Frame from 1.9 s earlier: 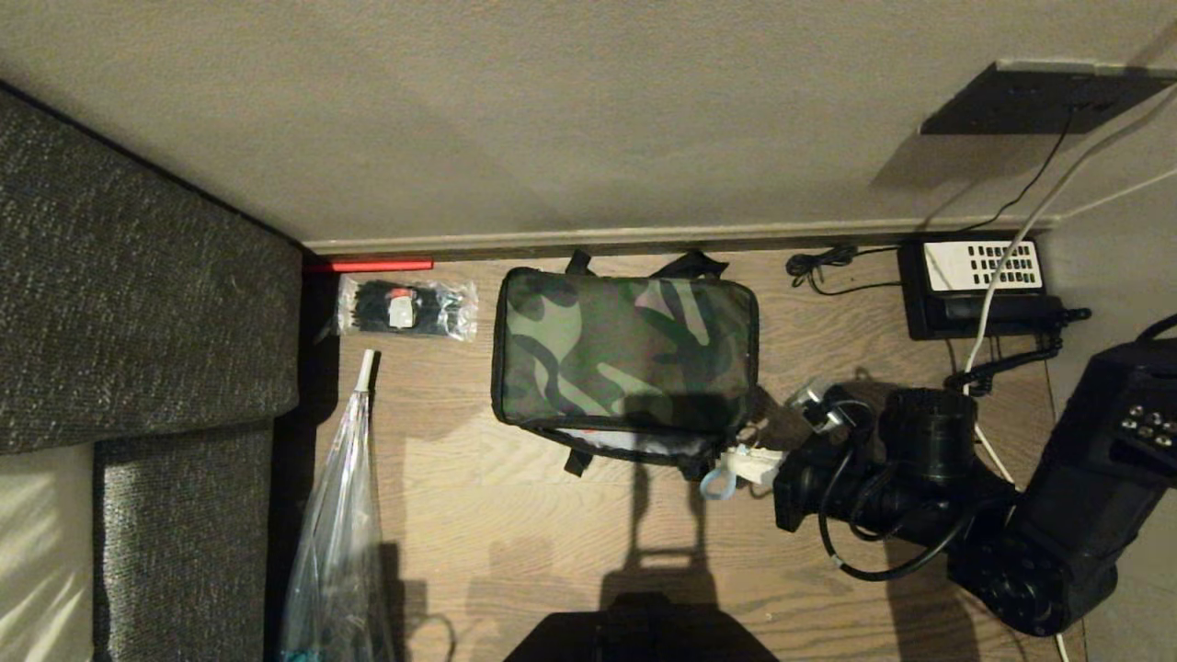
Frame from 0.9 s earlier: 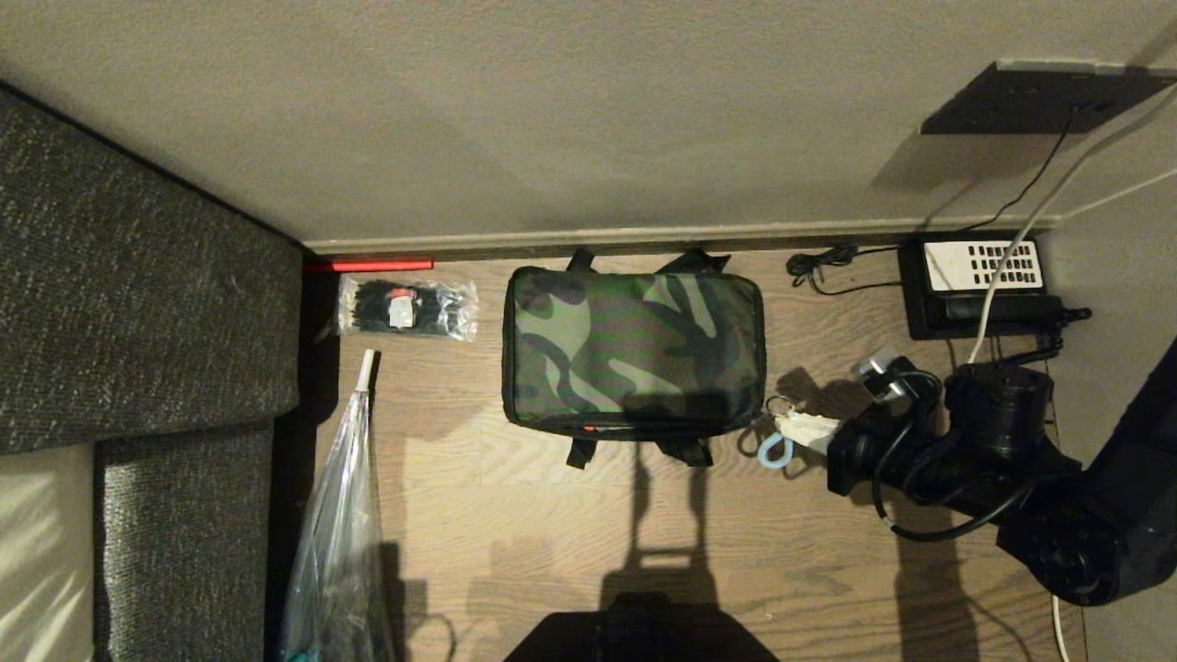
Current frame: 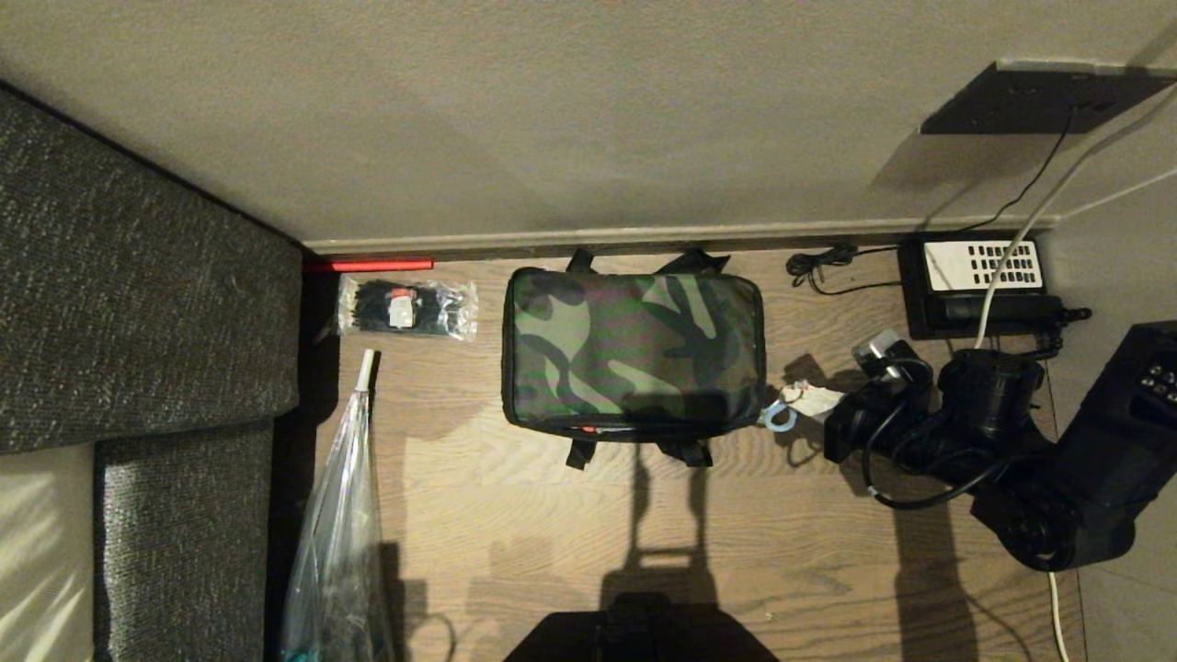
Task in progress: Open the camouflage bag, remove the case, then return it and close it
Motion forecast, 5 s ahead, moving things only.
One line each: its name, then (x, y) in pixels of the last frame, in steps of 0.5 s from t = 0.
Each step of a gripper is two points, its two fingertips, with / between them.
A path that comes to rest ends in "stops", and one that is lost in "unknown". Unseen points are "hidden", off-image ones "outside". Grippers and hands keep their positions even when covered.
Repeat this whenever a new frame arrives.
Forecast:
robot's right gripper: (783, 399)/(785, 398) (782, 385)/(784, 384) (778, 366)/(780, 365) (774, 348)/(775, 346) (770, 327)/(772, 326) (769, 307)/(771, 306) (770, 288)/(772, 288) (771, 270)/(773, 269) (771, 276)/(777, 275) (759, 307)/(792, 299) (743, 362)/(780, 371)

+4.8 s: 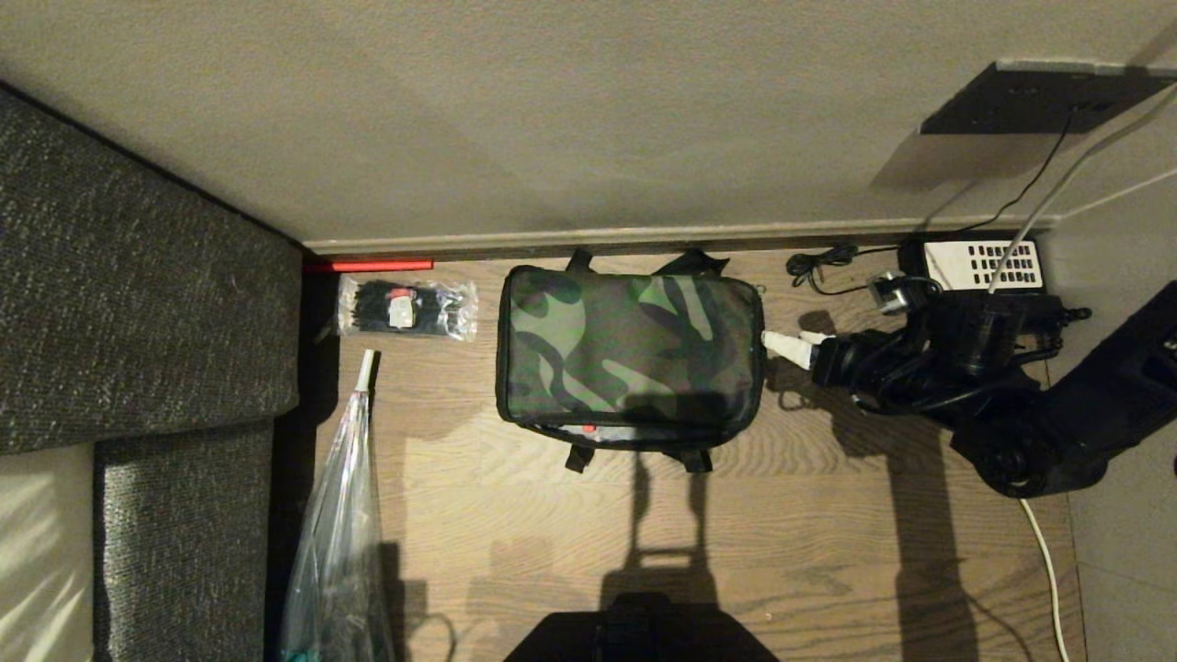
camouflage bag: (631, 357) (628, 356) (626, 355) (624, 355) (624, 355) (625, 355) (625, 355) (623, 355) (628, 353) (640, 350) (642, 336)
robot's right gripper: (758, 343)/(795, 339) (725, 369)/(764, 383) (705, 374)/(748, 389) (705, 329)/(741, 364) (711, 290)/(742, 337) (706, 367)/(752, 377) (698, 390)/(748, 396) (676, 364)/(722, 391) (690, 290)/(729, 332) (728, 204)/(754, 263) (747, 169)/(768, 229)

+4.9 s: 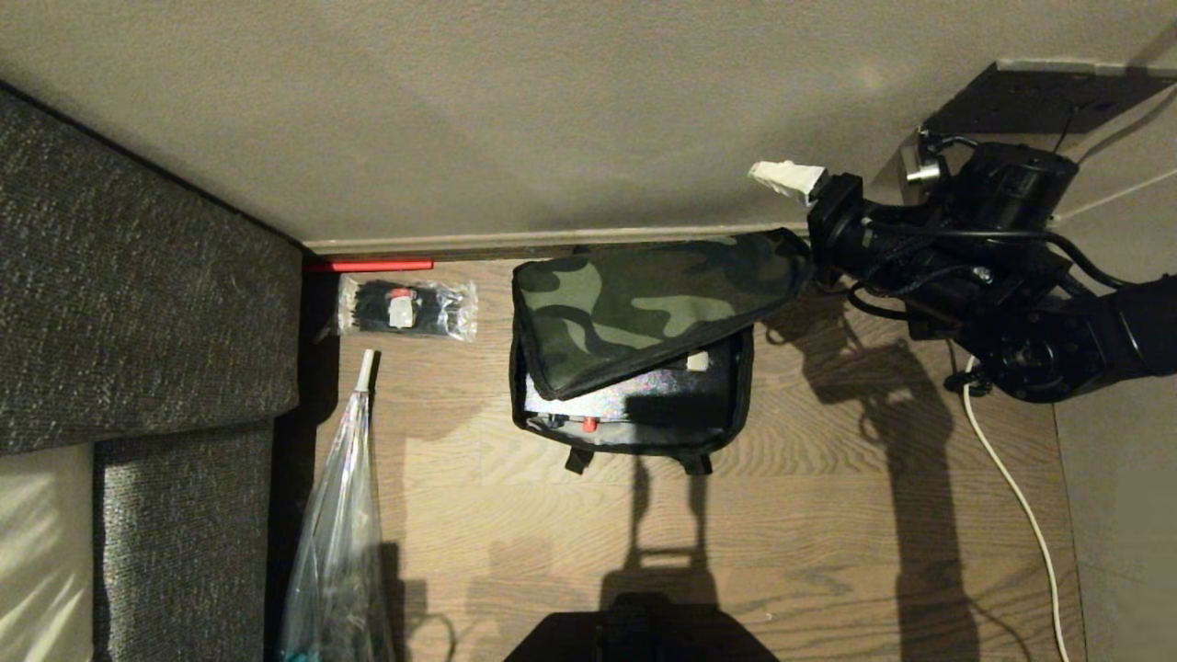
camouflage bag: (644, 344) (639, 315) (639, 305) (640, 301) stops
robot's right gripper: (745, 172)/(766, 233) (755, 149)/(773, 211) (762, 140)/(779, 200) (735, 264)/(768, 297) (741, 322)/(750, 330) (766, 368)/(767, 368) (871, 470)/(872, 470) (1004, 515)/(1006, 515) (1144, 612)/(1147, 612) outside outside

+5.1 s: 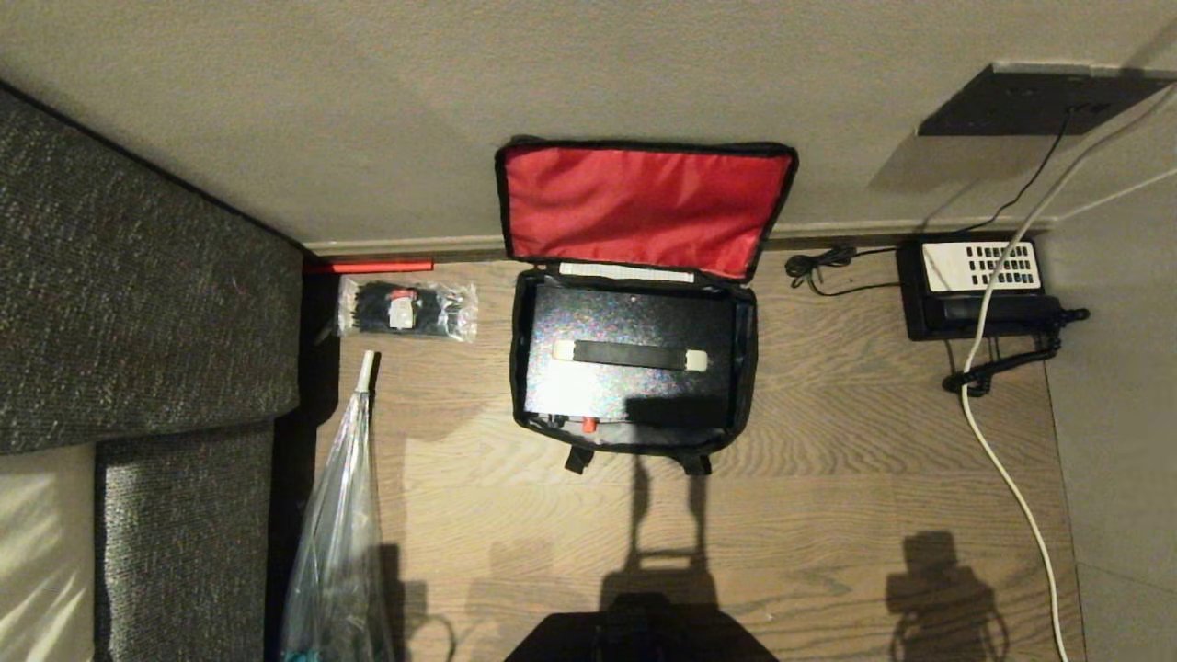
camouflage bag: (642, 296) (642, 296) (642, 296) (642, 296) (642, 296) (642, 291) (640, 263) stops
black case with handle: (629, 360) (629, 360) (629, 360) (629, 360) (629, 360) (629, 355) (629, 331) stops

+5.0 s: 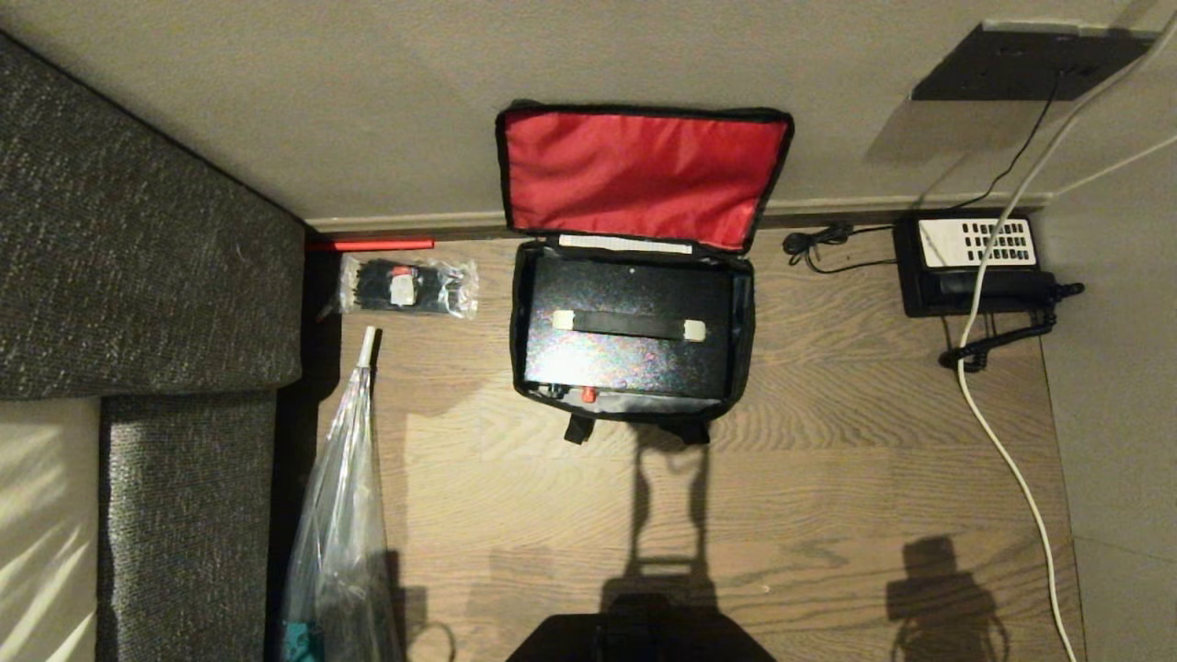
robot's right gripper: outside outside outside (978, 417)/(980, 416) (743, 369)/(783, 338) (687, 378)/(716, 304) (667, 341)/(686, 264) (644, 346)/(669, 274) (634, 359)/(658, 293) (633, 355)/(655, 291) (634, 329)/(653, 267)

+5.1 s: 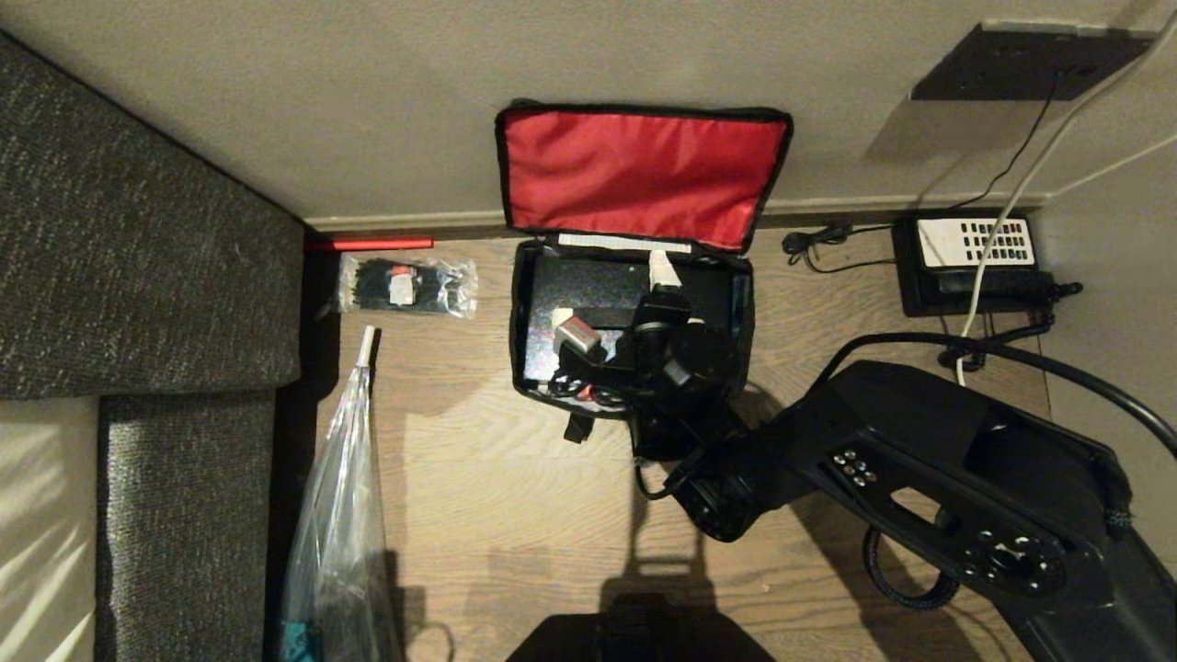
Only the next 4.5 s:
black case with handle: (629, 327) (629, 325) (629, 323) (629, 320) (630, 313) (630, 307) (627, 298) (616, 286) (616, 270) (616, 253)
robot's right gripper: (635, 322)/(654, 260) (638, 309)/(656, 248) (640, 313)/(653, 263) (645, 297)/(646, 293) (647, 285)/(649, 281) (632, 269)/(634, 264) (614, 253)/(616, 248) (602, 231)/(605, 225) (604, 209)/(606, 203) (599, 189)/(603, 181)

